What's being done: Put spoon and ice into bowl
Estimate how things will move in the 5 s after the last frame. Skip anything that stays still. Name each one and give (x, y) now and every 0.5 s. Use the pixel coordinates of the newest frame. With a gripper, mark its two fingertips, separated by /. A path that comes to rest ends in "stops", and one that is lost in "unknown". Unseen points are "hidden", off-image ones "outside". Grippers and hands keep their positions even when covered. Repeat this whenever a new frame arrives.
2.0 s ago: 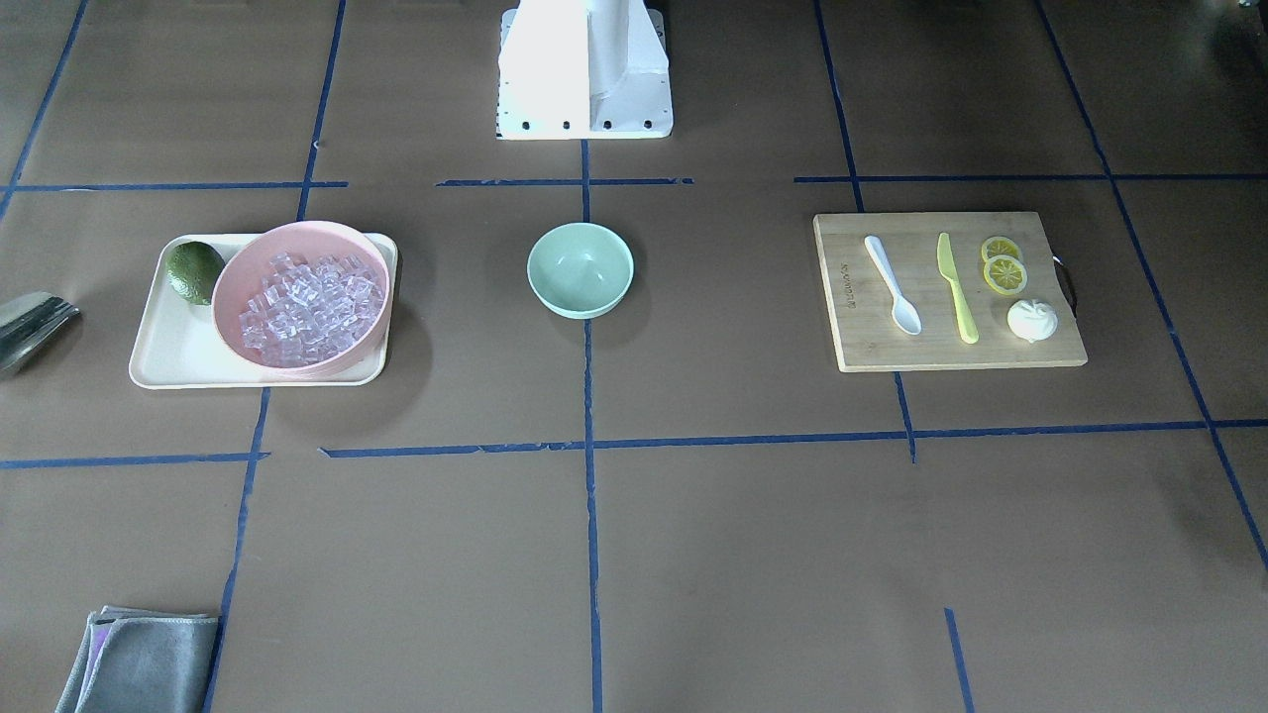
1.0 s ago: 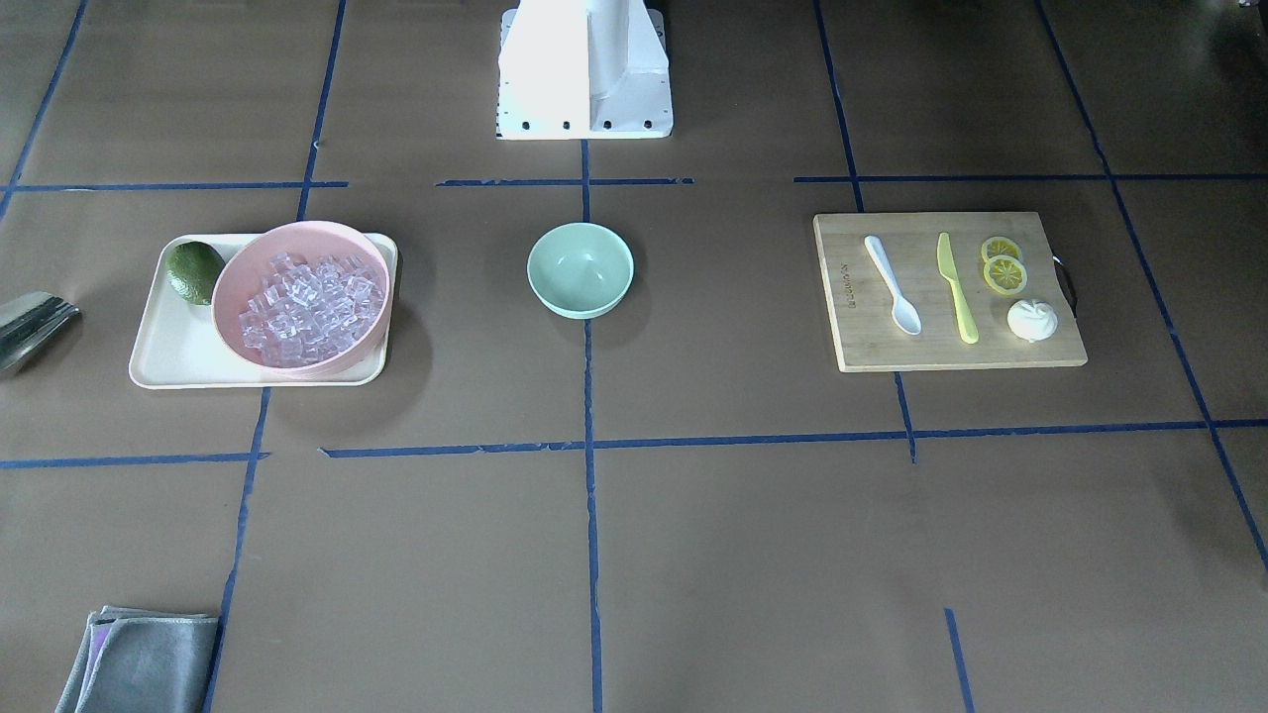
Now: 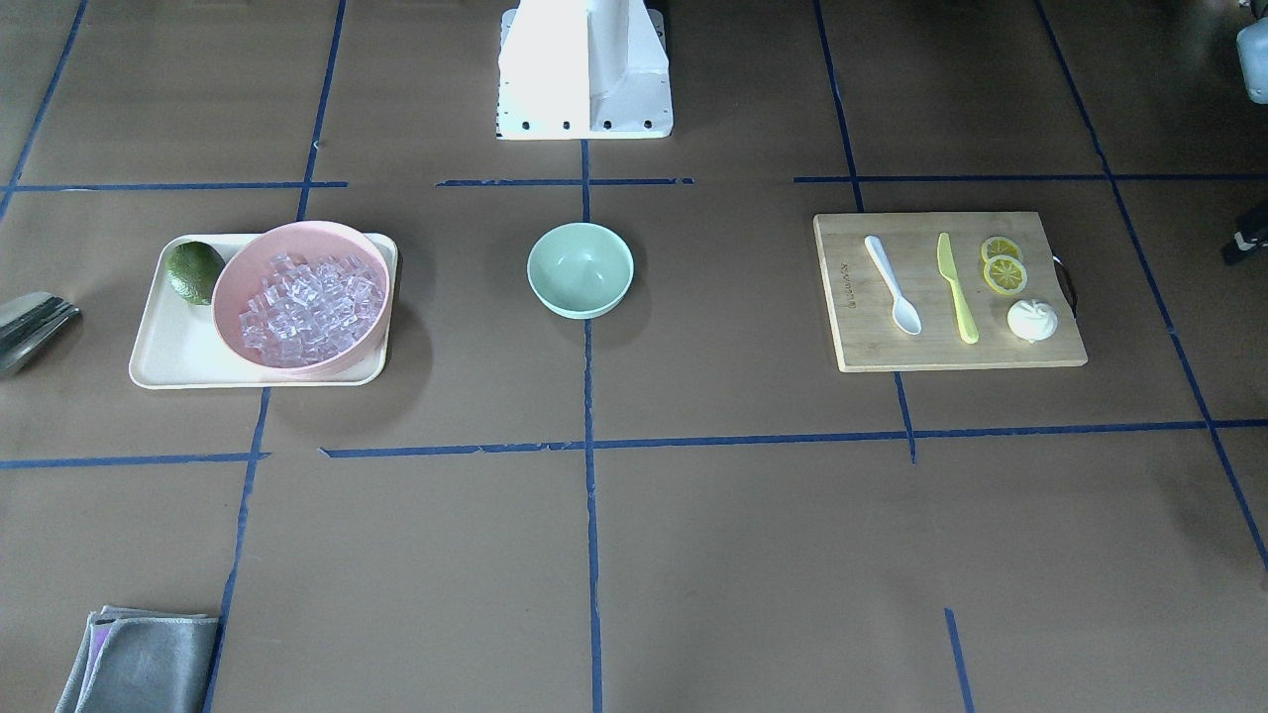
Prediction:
white plastic spoon: (894, 287) (894, 287) (894, 287) (894, 287) (894, 287) (894, 287) (894, 287) (894, 287) (894, 287) (889, 279) (874, 263)
robot's left gripper: outside/(1229, 259) (1169, 257)/(1100, 261) (1044, 274)/(981, 287) (948, 271)/(888, 284) (916, 278)/(861, 291) (913, 279)/(865, 290) (913, 281)/(869, 292) (911, 283)/(870, 293) (905, 286)/(875, 294) (891, 279)/(881, 282) (879, 258)/(869, 260)

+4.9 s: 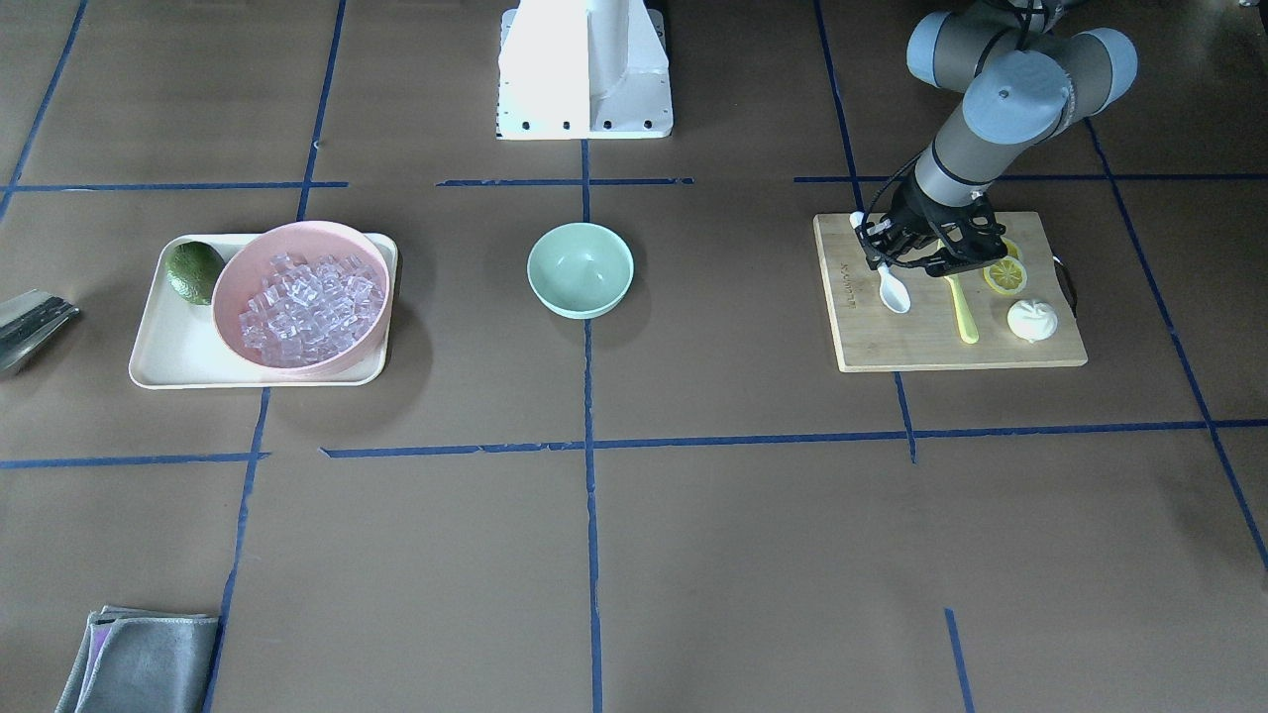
white plastic spoon: (882, 265) (829, 251) (747, 248) (660, 246) (578, 244) (574, 251) stops
robot's left gripper: (881, 262)/(872, 264) (834, 245)/(824, 246) (716, 216)/(706, 217) (620, 208)/(609, 210) (582, 236)/(571, 238) (602, 232)/(557, 240) (690, 216)/(624, 230) (828, 209)/(758, 218) (906, 211)/(834, 217) (919, 209)/(847, 215) (923, 205)/(851, 213)
robot's right gripper: outside (23, 266)/outside (133, 275)/(49, 279) (230, 281)/(147, 280) (254, 280)/(171, 279) (265, 277)/(183, 276) (309, 276)/(229, 274) (336, 286)/(257, 285) (338, 302)/(263, 293) stops

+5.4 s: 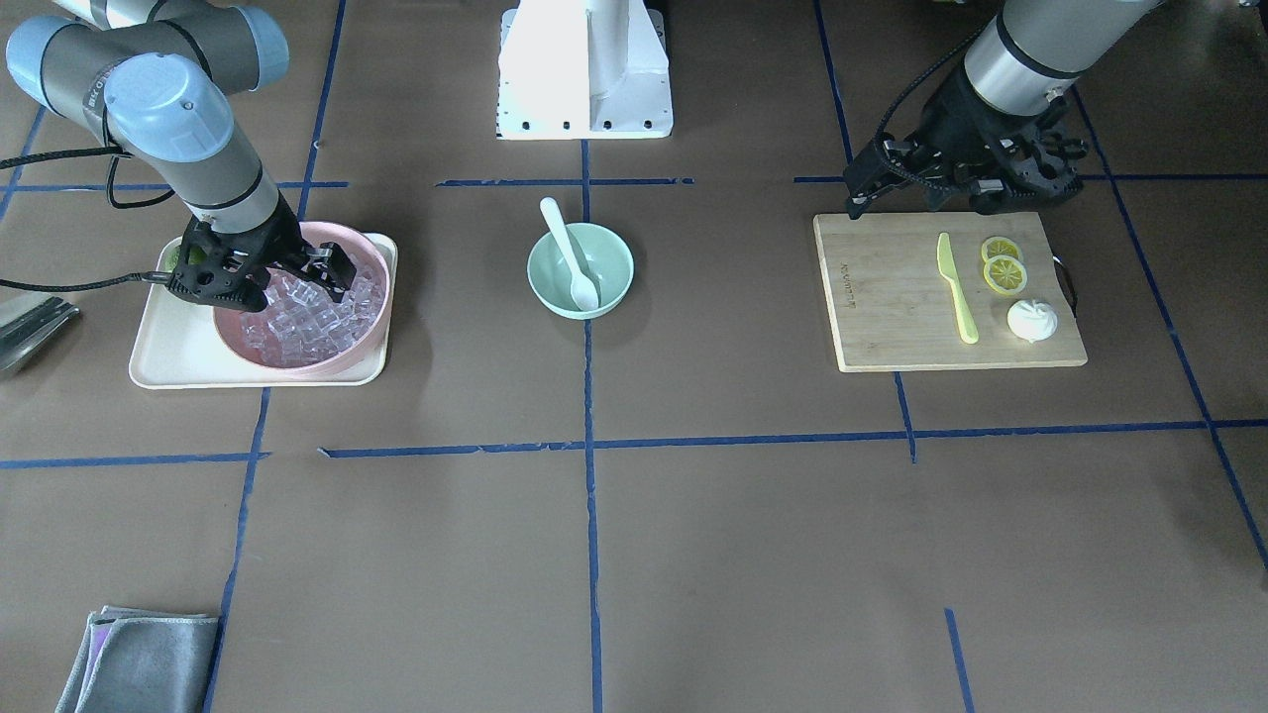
clear ice cube: (303, 291) (303, 284) (331, 275) (422, 263) (513, 250) (567, 256) (583, 281) (590, 293) stops
robot's left gripper: (924, 205)/(852, 212) (924, 203)/(852, 210) (930, 203)/(858, 211) (1016, 210)/(942, 213) (1121, 217)/(1043, 214) (1157, 227)/(1079, 223) (1164, 224)/(1086, 221) (1230, 228)/(1150, 222) outside/(1254, 228) outside outside
robot's right gripper: (339, 297)/(269, 285) (319, 295)/(296, 291) (328, 279)/(310, 277) (427, 258)/(410, 259) (535, 249)/(518, 252) (586, 253)/(568, 257) (613, 240)/(548, 252) (543, 244)/(465, 253) (356, 263)/(269, 279) (111, 295)/(11, 314) outside

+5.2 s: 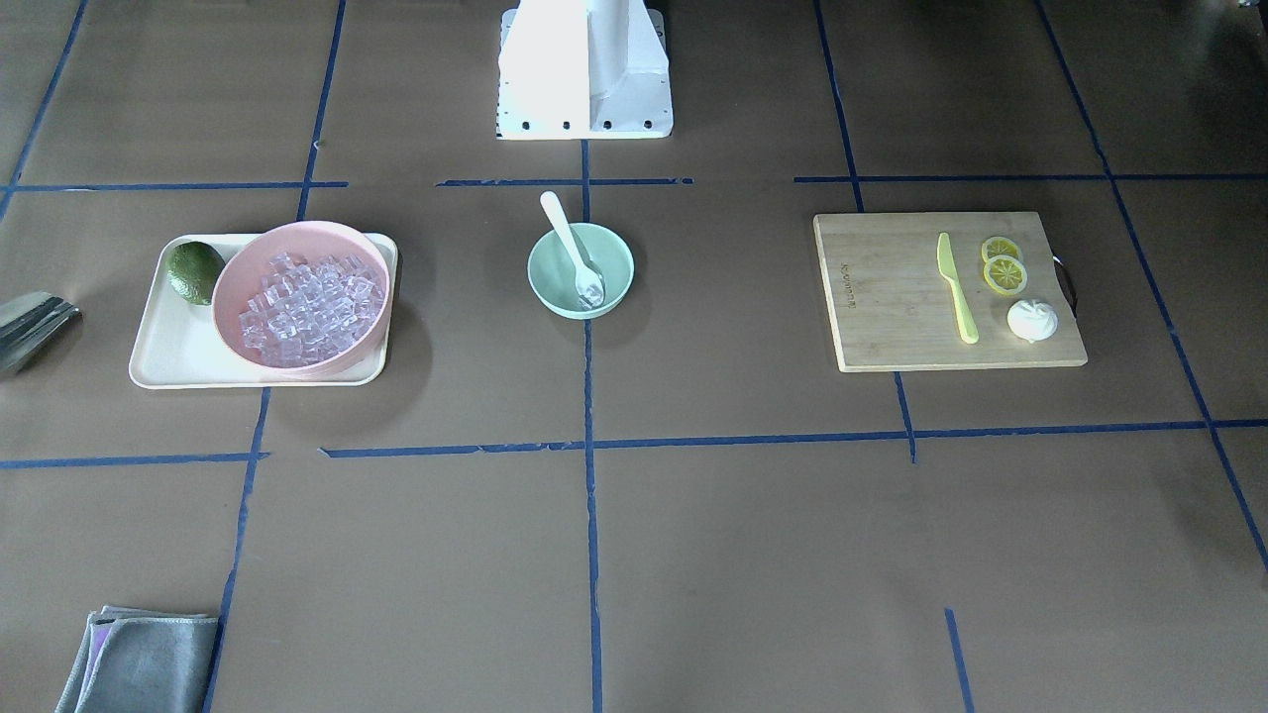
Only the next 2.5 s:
robot's left gripper: outside outside outside outside/(1266, 219) outside outside

